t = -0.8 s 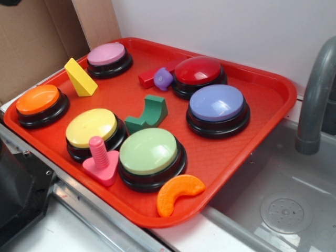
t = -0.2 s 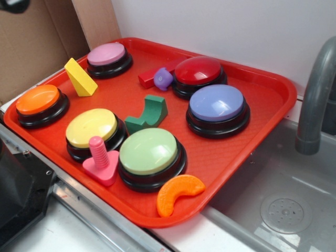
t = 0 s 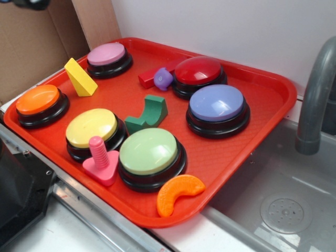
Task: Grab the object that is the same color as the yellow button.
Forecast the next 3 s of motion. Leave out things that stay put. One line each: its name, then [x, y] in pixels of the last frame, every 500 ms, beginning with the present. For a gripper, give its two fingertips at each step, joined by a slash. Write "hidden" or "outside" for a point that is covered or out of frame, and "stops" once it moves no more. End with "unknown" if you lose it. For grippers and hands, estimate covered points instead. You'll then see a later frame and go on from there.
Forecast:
yellow triangular block: [81, 79] [81, 79] [81, 79] [81, 79] [81, 79] [76, 69] [92, 46]
robot's right gripper: [13, 2]/[42, 7] [39, 18]/[75, 20] [44, 47]/[81, 48] [54, 69]/[89, 68] [68, 77]/[90, 77] [69, 71]/[83, 70] [86, 41]/[100, 41]

